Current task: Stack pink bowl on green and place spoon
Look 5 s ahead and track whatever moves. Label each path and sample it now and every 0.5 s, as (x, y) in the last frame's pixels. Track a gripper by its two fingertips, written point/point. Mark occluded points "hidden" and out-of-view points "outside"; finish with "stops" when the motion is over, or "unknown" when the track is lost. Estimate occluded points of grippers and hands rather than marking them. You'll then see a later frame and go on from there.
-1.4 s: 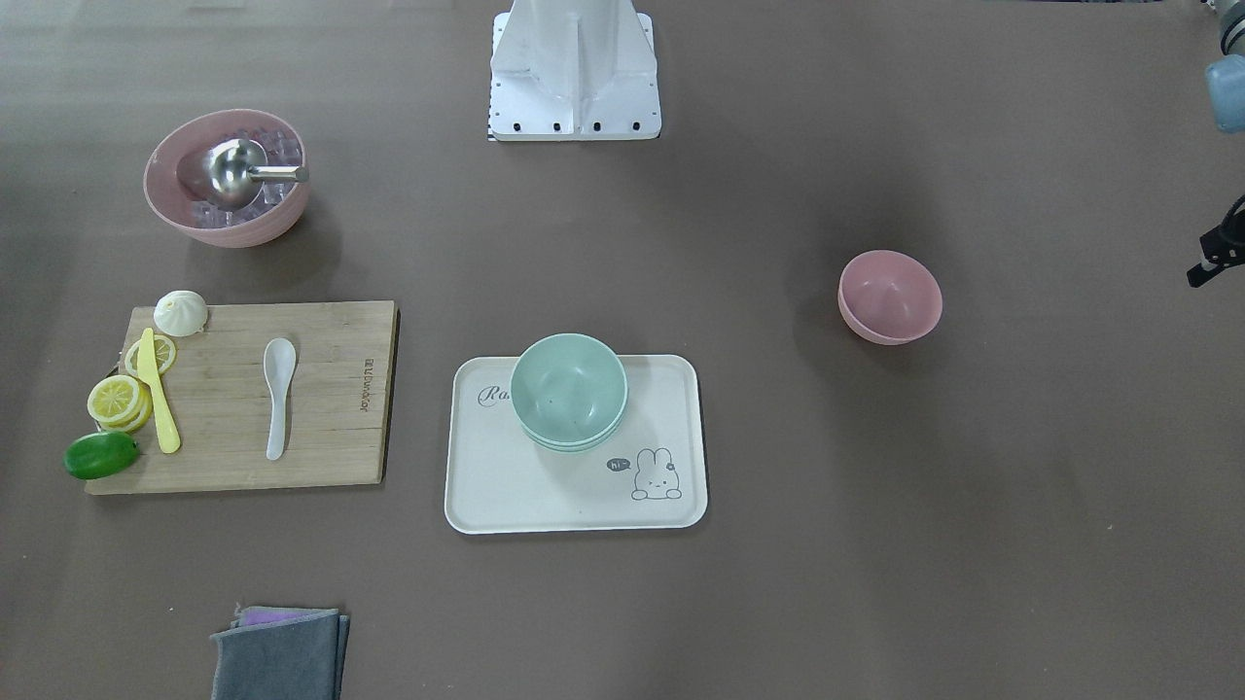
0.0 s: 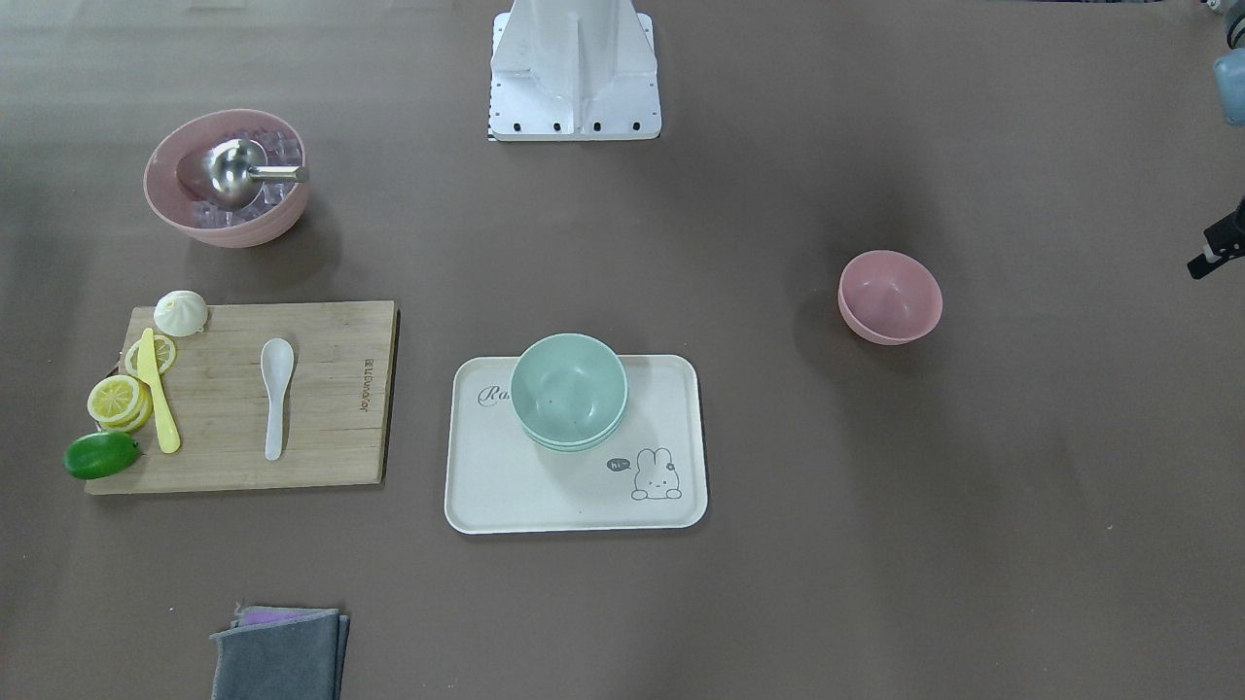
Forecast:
small pink bowl: (889, 297) (889, 297) (889, 297) (889, 297) (889, 297) (889, 297) (889, 297) (889, 297) (849, 309) (786, 324) (647, 343)
robot's left gripper: outside/(1195, 273) outside/(1196, 276) outside/(1195, 275) outside/(1193, 274) outside/(1191, 274) (1176, 307)/(1112, 297) (1006, 323)/(948, 317) (943, 312)/(901, 306) (919, 311)/(916, 310) (838, 329)/(835, 328) (703, 339)/(699, 339)
robot's right gripper: outside outside outside outside outside outside outside (13, 355)/outside (15, 358)/outside (104, 379)/(25, 390) (240, 395)/(163, 405)

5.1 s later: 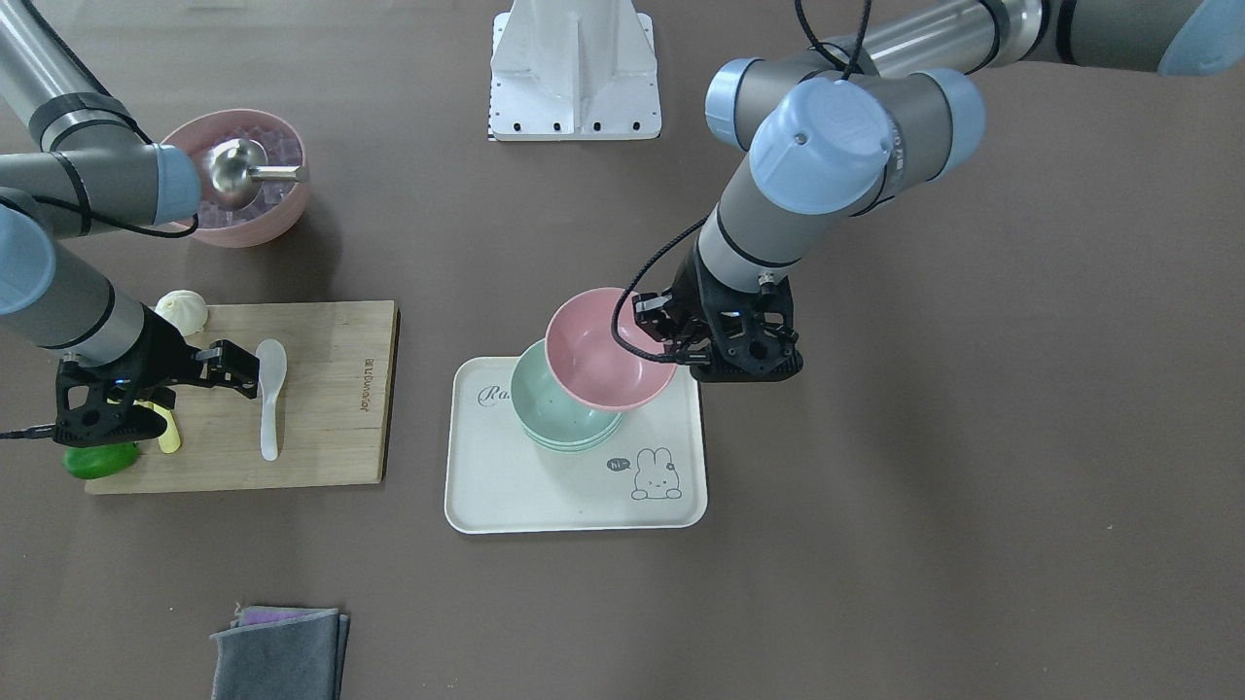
small pink bowl: (609, 348) (594, 360) (579, 373) (566, 383) stops
white spoon: (270, 393) (270, 393) (270, 393) (270, 393) (265, 393) (355, 393) (445, 393) (523, 394) (555, 402) (557, 416) (558, 422)
robot's left gripper: (676, 348)/(672, 348) (636, 355)/(632, 355) (620, 361)/(614, 361) (636, 367)/(583, 360) (668, 353)/(595, 343) (698, 344)/(625, 332) (777, 327)/(705, 317) (801, 327)/(730, 318) (807, 328)/(737, 320) (950, 341)/(877, 329) (1192, 307)/(1114, 288)
robot's right gripper: (255, 395)/(179, 405) (276, 392)/(202, 402) (286, 394)/(213, 403) (293, 399)/(223, 407) (286, 408)/(256, 411) (302, 415)/(289, 416) (435, 410)/(421, 411) (558, 411)/(543, 411) (551, 413)/(522, 411) (277, 426)/(200, 432) outside

